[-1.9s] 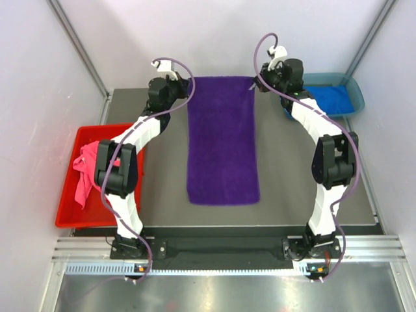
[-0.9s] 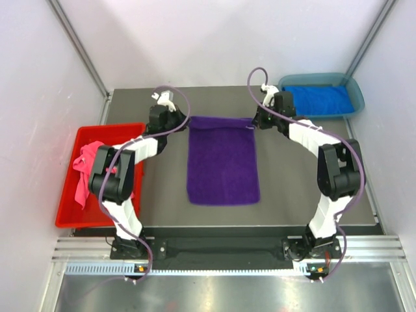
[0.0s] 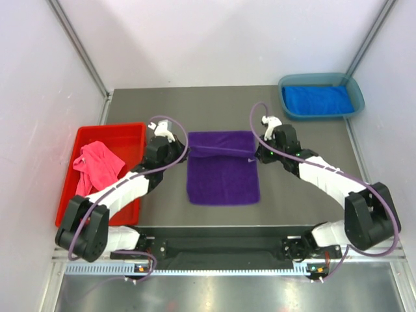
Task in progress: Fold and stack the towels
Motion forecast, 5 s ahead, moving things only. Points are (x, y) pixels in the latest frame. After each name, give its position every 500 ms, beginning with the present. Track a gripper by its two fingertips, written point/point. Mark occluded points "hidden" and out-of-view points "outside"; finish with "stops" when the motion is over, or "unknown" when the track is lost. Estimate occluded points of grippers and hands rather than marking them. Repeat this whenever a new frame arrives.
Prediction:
robot's left gripper: (188, 149)/(188, 149) (188, 161)/(188, 161) (189, 168)/(189, 168) (187, 173)/(187, 173) (186, 175)/(186, 175) (187, 182)/(187, 182) (187, 189)/(187, 189) (186, 194)/(190, 193) (192, 182)/(195, 181) (194, 197)/(197, 197) (192, 199)/(195, 198)
robot's right gripper: (256, 154)/(256, 154) (257, 164)/(257, 164) (259, 167)/(259, 167) (258, 171)/(259, 171) (259, 174)/(259, 174) (258, 184)/(259, 184) (257, 187)/(258, 187) (257, 189)/(261, 188) (256, 188)/(262, 188) (255, 194)/(261, 194) (257, 197)/(263, 197)

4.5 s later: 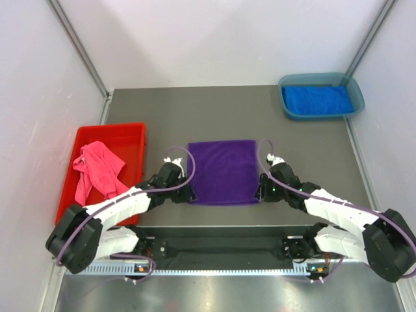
robot's left gripper: (194, 198)/(196, 198) (192, 196)/(195, 196) (181, 149)/(188, 147) (187, 140)/(196, 138) (187, 146)/(195, 145) (184, 142)/(194, 141) (186, 147)/(192, 147) (185, 149)/(190, 148) (186, 147)/(192, 146) stops
robot's right gripper: (255, 195)/(261, 195) (257, 195)/(264, 195) (258, 152)/(267, 153) (249, 141)/(258, 142) (248, 142)/(257, 143) (248, 142)/(257, 143) (250, 137)/(259, 138) (252, 142)/(261, 143) (251, 141)/(259, 141) stops

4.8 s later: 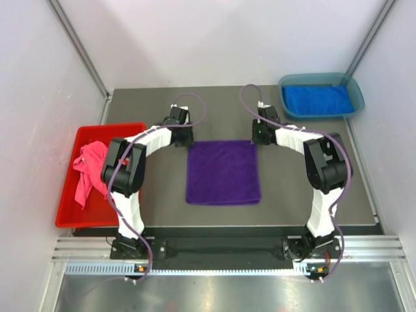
purple towel: (223, 173) (223, 173) (223, 173) (223, 173) (223, 165) (223, 151) (224, 150) (224, 155) (224, 159) stops
robot's left gripper: (186, 145)/(193, 144) (186, 145)/(192, 145) (187, 144)/(193, 144) (191, 143)/(191, 143) (189, 140)/(189, 140) (189, 119)/(189, 119) (191, 128)/(191, 128) (191, 136)/(191, 136) (191, 146)/(191, 146) (190, 151)/(190, 151) (190, 153)/(190, 153)
robot's right gripper: (251, 142)/(256, 142) (250, 140)/(256, 141) (250, 142)/(256, 142) (252, 143)/(253, 143) (251, 137)/(252, 137) (252, 114)/(252, 114) (255, 126)/(255, 126) (258, 135)/(258, 135) (259, 146)/(259, 146) (260, 149)/(260, 149) (261, 152)/(261, 152)

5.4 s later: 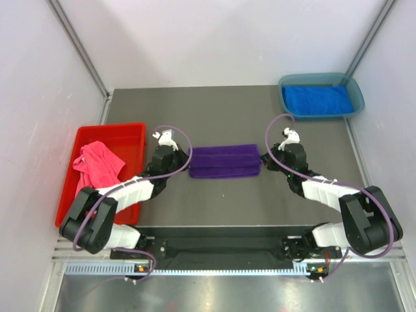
robot's left gripper: (190, 158)/(190, 158) (189, 164)/(189, 164) (186, 167)/(191, 166) (192, 154)/(194, 153) (192, 173)/(196, 172) (182, 181)/(191, 178) (187, 183)/(194, 179) stops
robot's right gripper: (261, 157)/(261, 157) (261, 162)/(261, 162) (258, 166)/(262, 166) (253, 157)/(258, 158) (251, 172)/(255, 173) (256, 173)/(265, 175) (254, 176)/(264, 179) stops

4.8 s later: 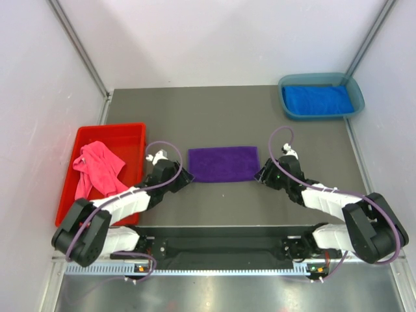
purple towel: (224, 164) (224, 164) (224, 164) (224, 164) (224, 159) (224, 154) (224, 149) (224, 152) (224, 155) (224, 158) (224, 159)
robot's left gripper: (186, 182)/(193, 177) (189, 181)/(192, 178) (191, 180)/(191, 180) (191, 180)/(191, 180) (196, 159)/(196, 159) (194, 125)/(194, 125) (191, 120)/(191, 120) (193, 129)/(193, 129) (190, 138)/(190, 138) (189, 152)/(189, 152) (189, 163)/(189, 163)
robot's right gripper: (256, 175)/(264, 179) (256, 175)/(264, 179) (257, 175)/(262, 177) (259, 177)/(259, 177) (257, 158)/(257, 158) (254, 132)/(254, 132) (251, 114)/(251, 114) (254, 129)/(254, 129) (257, 142)/(257, 142) (259, 152)/(259, 152) (260, 161)/(260, 161)

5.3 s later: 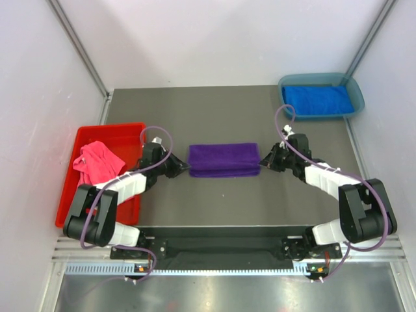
robot's left gripper: (189, 166)/(189, 166) (188, 174)/(190, 171) (185, 156)/(188, 155) (194, 170)/(194, 169) (194, 169)/(195, 168) (194, 151)/(196, 150) (195, 153)/(198, 151) (196, 156)/(198, 155) (196, 156)/(198, 155) (196, 156)/(197, 155) (193, 153)/(194, 152)
robot's right gripper: (260, 164)/(260, 164) (259, 168)/(262, 169) (263, 158)/(267, 160) (253, 167)/(256, 168) (256, 164)/(262, 166) (257, 152)/(270, 154) (253, 159)/(266, 159) (245, 160)/(254, 159) (249, 159)/(255, 159) (251, 160)/(252, 160) (261, 146)/(262, 146)

